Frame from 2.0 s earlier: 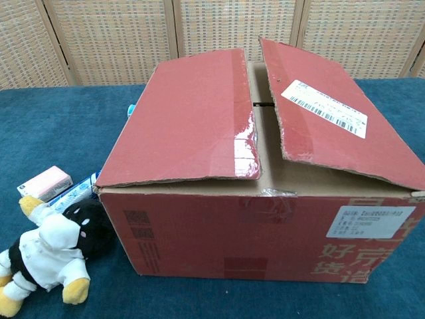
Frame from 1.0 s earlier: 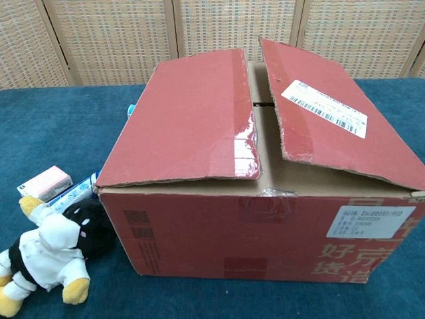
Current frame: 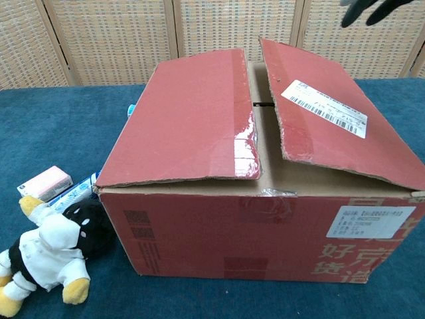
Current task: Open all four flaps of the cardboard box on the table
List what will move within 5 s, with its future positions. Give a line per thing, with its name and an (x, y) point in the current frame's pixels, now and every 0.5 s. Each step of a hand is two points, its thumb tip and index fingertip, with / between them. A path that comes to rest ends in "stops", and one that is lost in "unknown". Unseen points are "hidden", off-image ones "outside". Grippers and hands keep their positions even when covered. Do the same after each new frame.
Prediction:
red cardboard box: (258, 166) (258, 166) (258, 166) (258, 166) (258, 166) (258, 166) (258, 166) (258, 165) (264, 160) stops
right robot hand: (405, 0)/(343, 4) (316, 14)/(246, 41) (277, 35)/(211, 72) (279, 48)/(226, 87) (286, 45)/(237, 86) (288, 49)/(239, 90) (293, 48)/(247, 90) (317, 14)/(267, 60) (359, 1)/(305, 12) outside outside

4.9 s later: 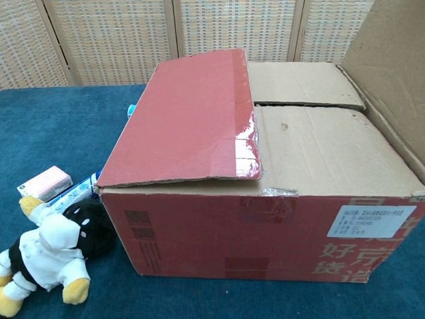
red cardboard box: (264, 160) (258, 169) stops
left robot hand: outside outside outside (21, 44)/(55, 64) (103, 19)/(165, 51) (193, 22)/(238, 67) (242, 46)/(272, 92) (253, 51)/(271, 100) (243, 41)/(256, 93) (233, 25)/(247, 80) (205, 9)/(222, 40)

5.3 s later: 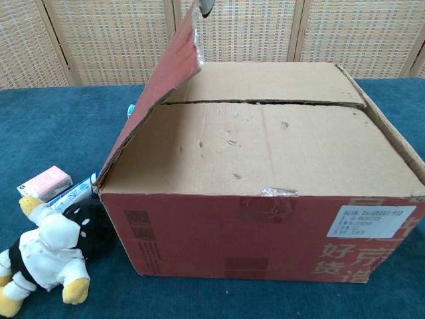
red cardboard box: (255, 167) (239, 160) (237, 162) (246, 170) (245, 170) (245, 170) (245, 170) (245, 170) (245, 170) (245, 166) (246, 156)
left robot hand: (186, 0)/(204, 13) outside outside outside (106, 40)/(141, 6) (149, 76)/(185, 22) (174, 99)/(210, 42) (176, 109)/(211, 53) (180, 109)/(212, 52) (182, 82)/(213, 27) (180, 29)/(211, 0)

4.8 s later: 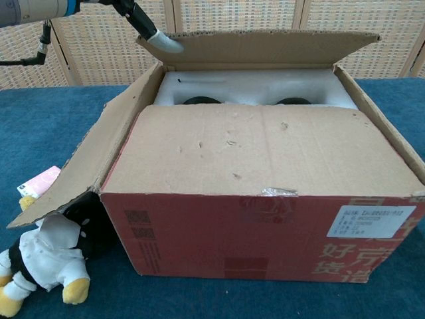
red cardboard box: (246, 159) (246, 152) (246, 153) (246, 160) (245, 167) stops
left robot hand: (181, 49)/(212, 0) (180, 9)/(210, 0) (183, 5)/(211, 0) (177, 3)/(200, 3) (176, 1)/(186, 21) (181, 6)/(181, 55) (193, 32)/(186, 83) (202, 65)/(191, 101) (203, 79)/(190, 112) (201, 70)/(189, 108) (197, 26)/(187, 87)

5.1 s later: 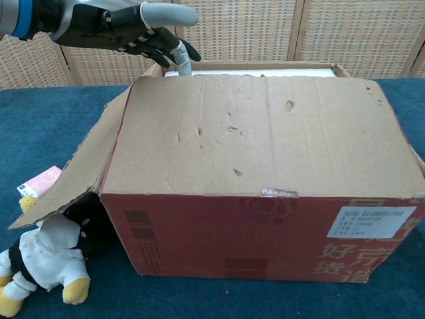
red cardboard box: (247, 168) (248, 160) (251, 149) (242, 136) (238, 136) (236, 152) (241, 179) (247, 198) stops
left robot hand: (196, 17)/(187, 82) (185, 0)/(185, 53) (176, 0)/(184, 37) outside (113, 0)/(146, 47) (121, 0)/(155, 90) (126, 0)/(157, 134) (120, 3)/(148, 125) (120, 18)/(143, 100) (122, 47)/(127, 79) (113, 37)/(116, 51)

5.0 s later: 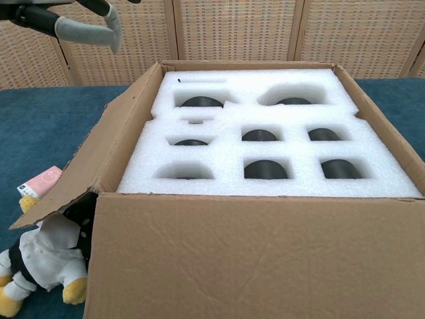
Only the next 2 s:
left robot hand: (113, 37)/(116, 51) (77, 6)/(89, 33) (35, 0)/(51, 29) outside outside

